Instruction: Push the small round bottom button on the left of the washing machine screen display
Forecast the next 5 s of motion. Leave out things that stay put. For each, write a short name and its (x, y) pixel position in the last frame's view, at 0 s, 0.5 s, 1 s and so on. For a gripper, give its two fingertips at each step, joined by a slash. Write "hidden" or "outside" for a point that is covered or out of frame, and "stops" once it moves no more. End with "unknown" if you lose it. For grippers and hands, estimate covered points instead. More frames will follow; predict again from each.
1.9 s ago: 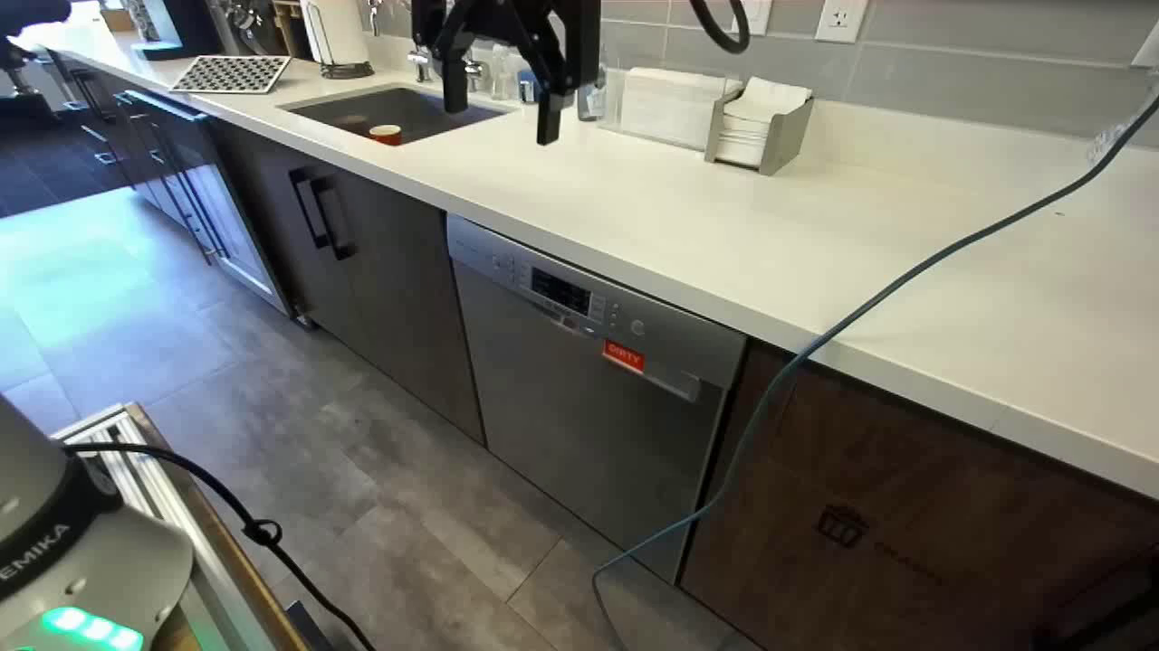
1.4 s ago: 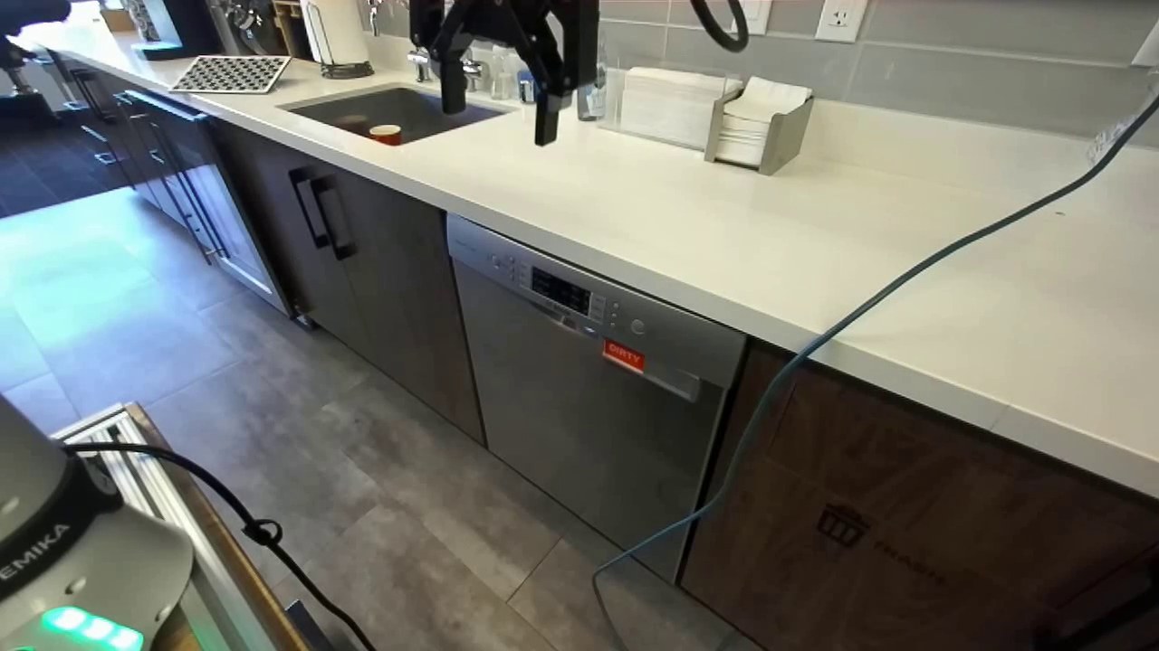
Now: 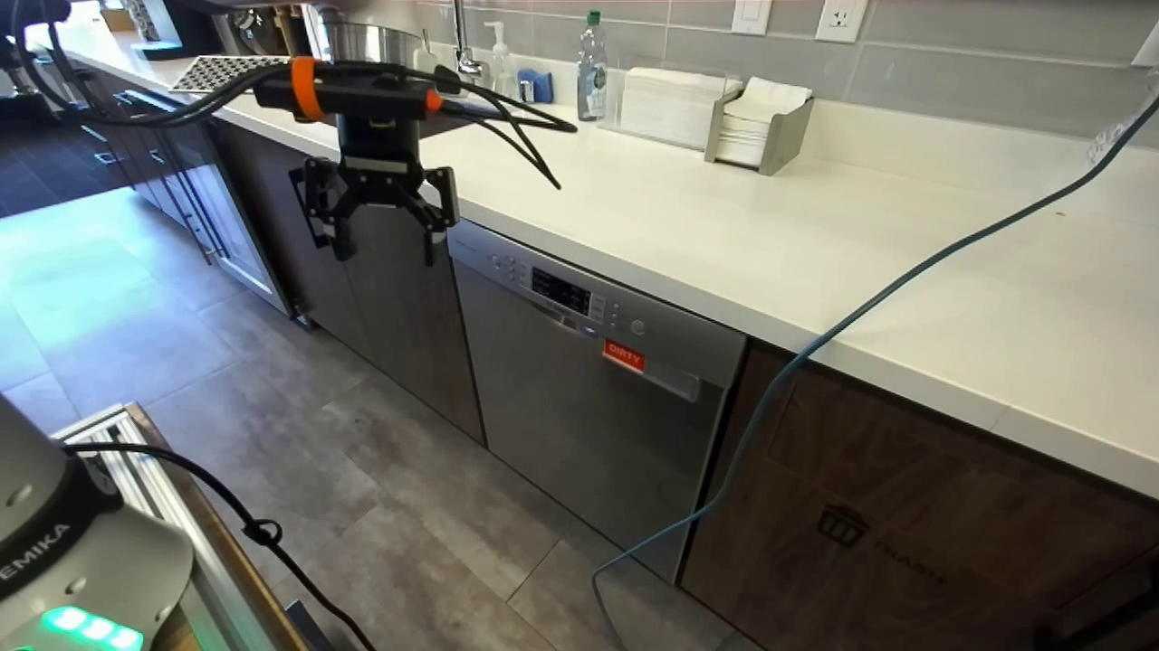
gripper: (432, 263)/(354, 259) (433, 263)/(355, 259) (433, 263)/(355, 259) (433, 263)/(355, 259) (433, 263)/(355, 259) (424, 270)/(346, 267) (407, 289)/(340, 304) (426, 289)/(366, 310) (428, 274)/(372, 300) (439, 263)/(392, 297) (464, 267)/(424, 300)

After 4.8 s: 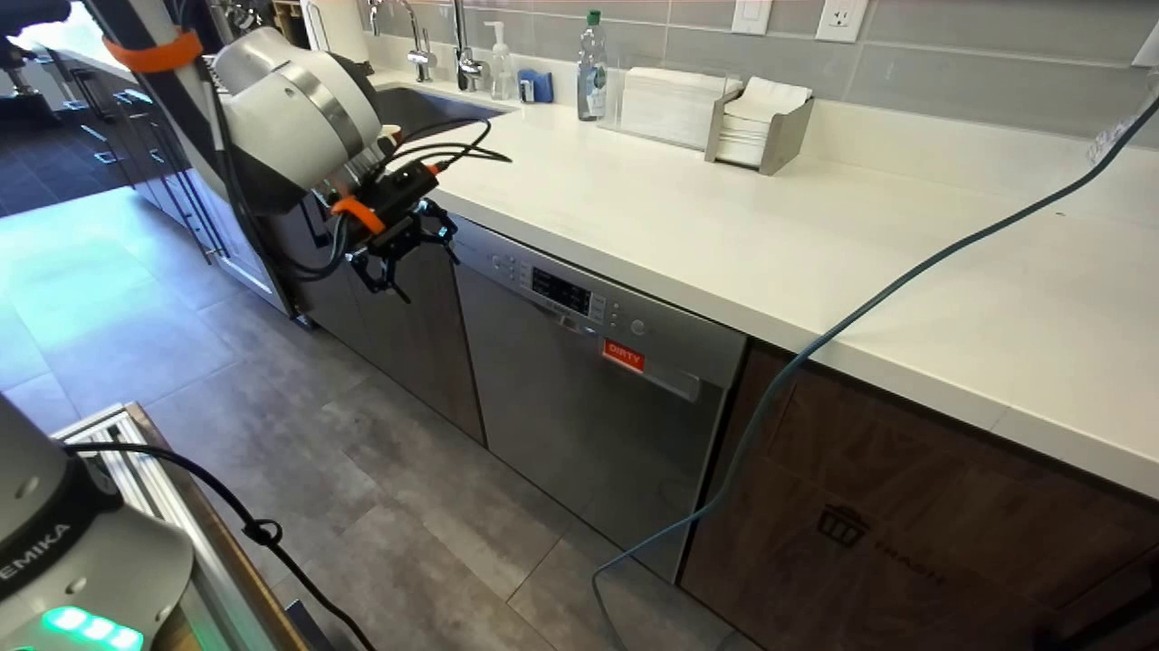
gripper: (455, 262)/(411, 297) (473, 279)/(449, 301) (480, 288)/(477, 291) (487, 283)/(487, 283) (494, 282)/(493, 282) (498, 277)/(498, 278) (501, 278)/(501, 278) stops

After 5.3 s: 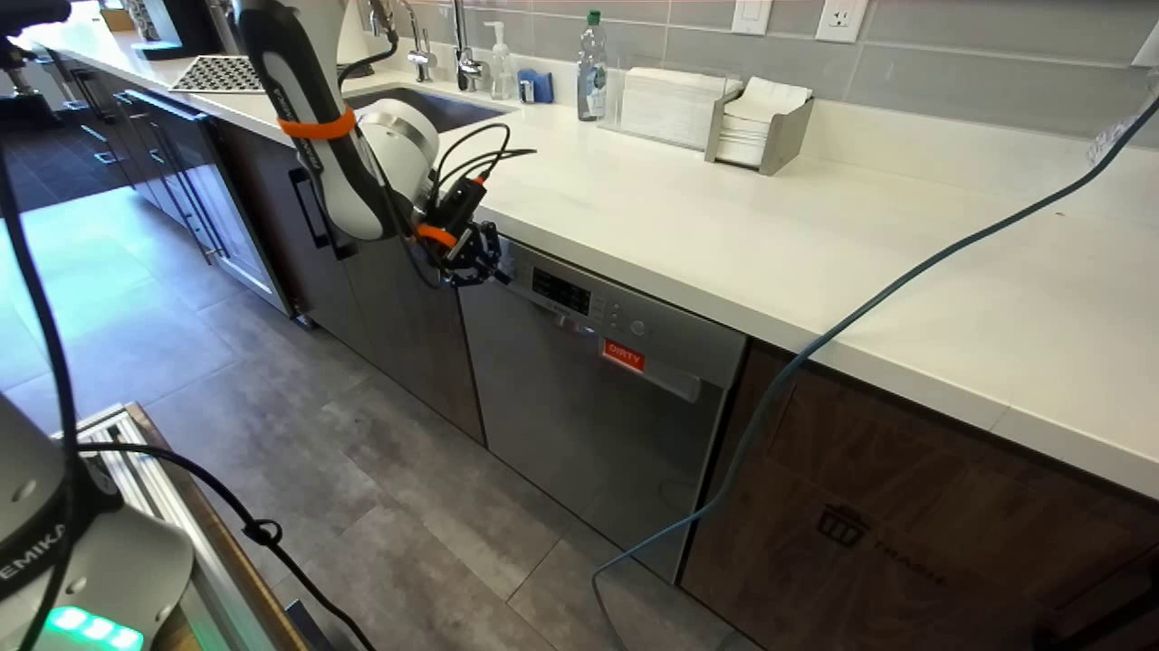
gripper: (508, 279)/(508, 279) (508, 279)/(508, 279) (508, 278)/(508, 279) (508, 278)/(508, 279) (508, 278)/(508, 279) (508, 278)/(508, 279) (508, 278)/(508, 279) (508, 279)/(508, 279) (504, 283)/(501, 286) (496, 278)/(473, 299) (475, 274)/(430, 302)

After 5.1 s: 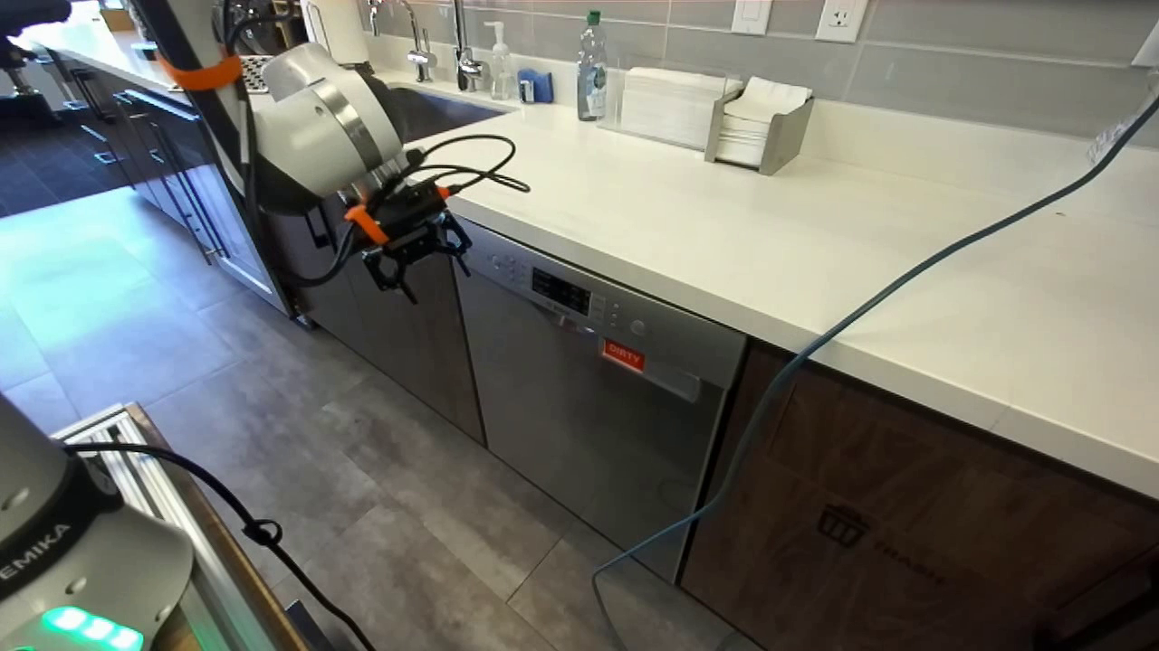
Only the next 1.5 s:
gripper: (468, 273)/(420, 299) (436, 252)/(382, 268) (404, 190)/(348, 209) (395, 168)/(340, 191)

